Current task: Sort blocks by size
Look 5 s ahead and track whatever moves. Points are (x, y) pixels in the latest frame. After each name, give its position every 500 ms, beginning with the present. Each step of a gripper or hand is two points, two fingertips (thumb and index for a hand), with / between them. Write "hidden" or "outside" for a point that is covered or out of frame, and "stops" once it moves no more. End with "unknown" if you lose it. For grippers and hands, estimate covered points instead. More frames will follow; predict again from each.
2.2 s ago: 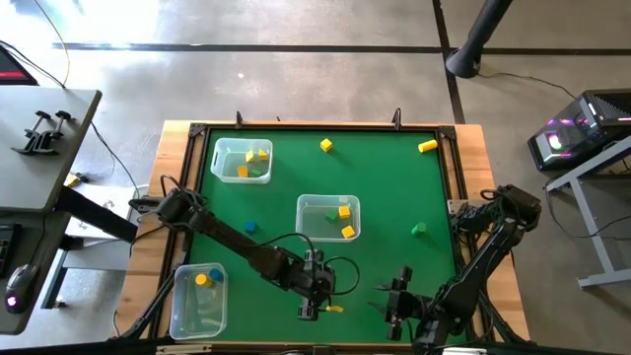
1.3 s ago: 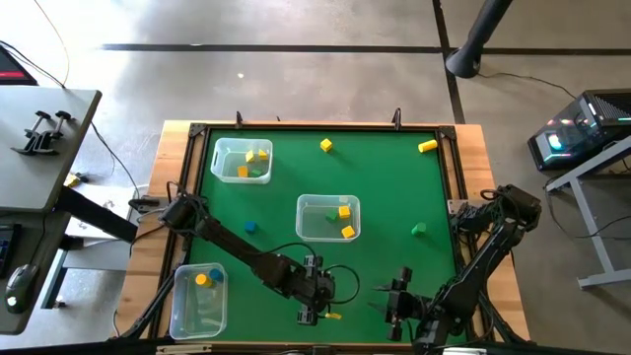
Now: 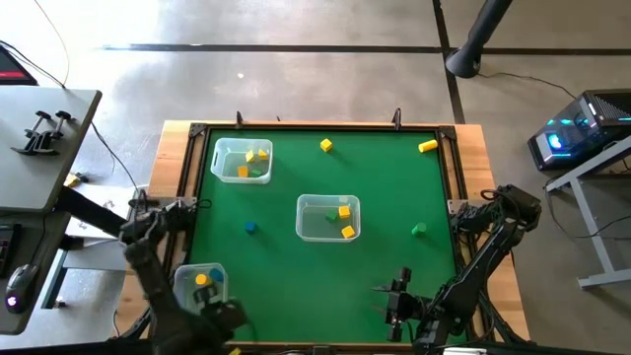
robot's left gripper: (231, 311)/(233, 318) (201, 292)/(205, 297) (207, 289)/(211, 294) (208, 289)/(214, 297) (198, 281)/(207, 292) (249, 274)/(255, 288) (307, 288)/(307, 303) (307, 227)/(310, 241) (259, 219)/(261, 233) (249, 215)/(252, 233) (253, 222)/(253, 237)
robot's right gripper: (368, 302)/(371, 288) (366, 304)/(369, 290) (366, 305)/(368, 291) (366, 305)/(368, 291) (366, 305)/(368, 291) (366, 305)/(368, 291) (362, 298)/(364, 284) (360, 264)/(363, 252) (354, 242)/(358, 231) (355, 253)/(358, 241) (357, 258)/(360, 246)

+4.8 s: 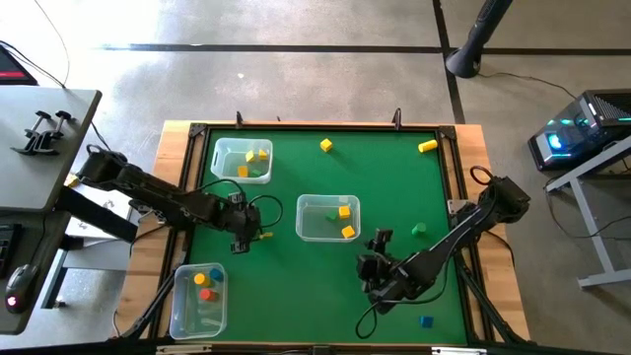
robot's left gripper: (251, 216)/(252, 233) (252, 224)/(252, 235) (276, 227)/(276, 233) (314, 219)/(313, 226) (324, 218)/(323, 224) (323, 217)/(322, 225) (325, 217)/(324, 224) (323, 213)/(323, 226) (322, 206)/(321, 220) (335, 205)/(333, 221) (326, 196)/(330, 211)
robot's right gripper: (355, 254)/(358, 242) (370, 265)/(372, 253) (385, 274)/(388, 260) (384, 273)/(387, 260) (384, 273)/(388, 260) (384, 273)/(388, 260) (384, 273)/(387, 260) (384, 273)/(388, 260) (388, 265)/(391, 253) (390, 259)/(395, 248) (377, 257)/(380, 245)

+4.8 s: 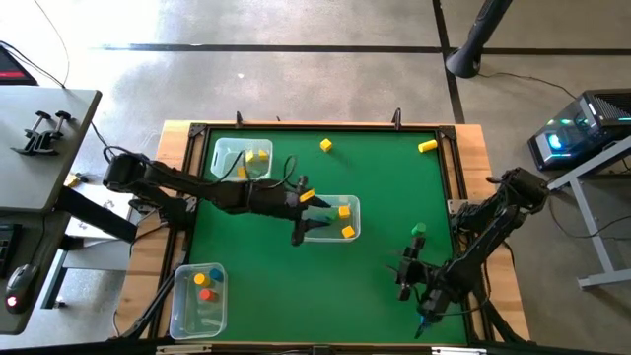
yellow cylinder: (428, 146) (428, 146) hidden (428, 146) (428, 146) (429, 146) (431, 147) (431, 148) (430, 150) (426, 155) (421, 158)
human hand: outside outside outside (463, 353)/(473, 345) (454, 353)/(463, 333) (450, 353)/(457, 334) (453, 353)/(462, 339) (461, 353)/(472, 337) (460, 353)/(471, 340) outside outside
robot's left gripper: (332, 208)/(331, 223) (322, 202)/(327, 216) (320, 202)/(325, 216) (319, 205)/(324, 220) (319, 213)/(323, 228) stops
robot's right gripper: (383, 263)/(387, 251) (376, 226)/(378, 214) (404, 158)/(413, 151) (411, 151)/(422, 142) (427, 152)/(428, 139) (425, 157)/(424, 146) (426, 155)/(426, 155) (431, 157)/(433, 147) (428, 160)/(433, 148) (410, 165)/(415, 154) (417, 154)/(427, 146)

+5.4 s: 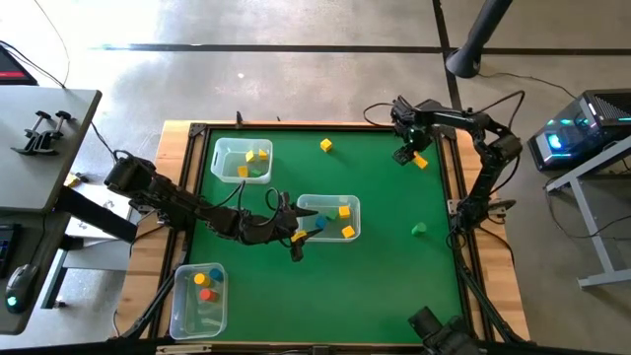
yellow cylinder: (419, 160) (420, 161) (419, 163) (418, 163) (394, 153) (354, 178) (322, 246) (300, 279) (297, 286) stops
robot's left gripper: (319, 214)/(323, 229) (319, 214)/(323, 229) (319, 214)/(323, 229) (319, 214)/(323, 229) (319, 214)/(323, 229) (317, 216)/(321, 232) (307, 228)/(313, 245) (289, 244)/(296, 261) (288, 246)/(295, 263) (288, 246)/(295, 262) (291, 257)/(295, 275)
robot's right gripper: (410, 159)/(419, 152) (412, 160)/(415, 157) (410, 162)/(414, 156) (411, 166)/(415, 159) (394, 164)/(397, 158) (350, 177)/(350, 169) (323, 256)/(320, 246) (296, 287)/(293, 278) (296, 291)/(291, 281) (299, 295)/(294, 288) (303, 288)/(299, 279)

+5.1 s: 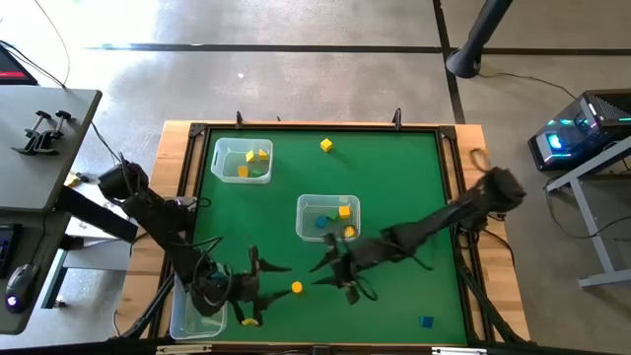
yellow cylinder: (297, 287) (297, 287) (297, 287) (297, 287) (298, 288) (299, 289) hidden (213, 286) (217, 286) (218, 285) hidden
robot's left gripper: (292, 268)/(294, 286) (301, 289)/(298, 306) (301, 282)/(298, 301) (300, 279)/(298, 298) (301, 280)/(300, 295) (301, 283)/(300, 292) (297, 291)/(296, 298) (218, 281)/(222, 286) stops
robot's right gripper: (312, 283)/(309, 274) (352, 283)/(350, 273) (352, 279)/(350, 269) stops

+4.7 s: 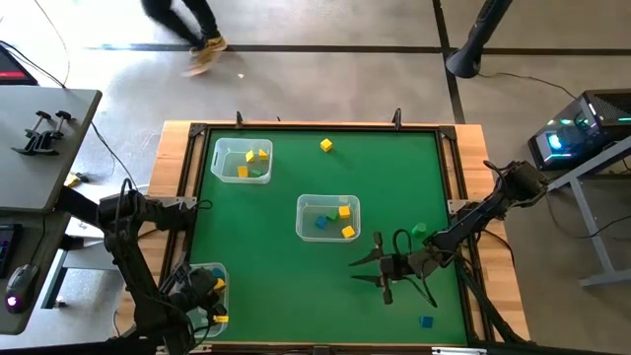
blue cube: (426, 321) (426, 321) (426, 321) (426, 321) (426, 321) (426, 321) hidden hidden hidden (377, 290) (369, 282)
robot's left gripper: (218, 278)/(224, 285) (216, 277)/(224, 286) (250, 271)/(255, 284) (311, 269)/(311, 280) (319, 244)/(320, 254) (319, 244)/(320, 255) (319, 244)/(320, 255) (319, 244)/(320, 255) (319, 245)/(320, 255) (319, 251)/(319, 263) (325, 256)/(324, 267)
robot's right gripper: (351, 277)/(349, 267) (351, 277)/(349, 267) (351, 277)/(349, 267) (352, 280)/(351, 270) (390, 296)/(387, 287) (437, 321)/(434, 304) (431, 325)/(429, 308) (426, 321)/(425, 316) (400, 302)/(400, 302) (371, 282)/(371, 282) (366, 283)/(366, 281)

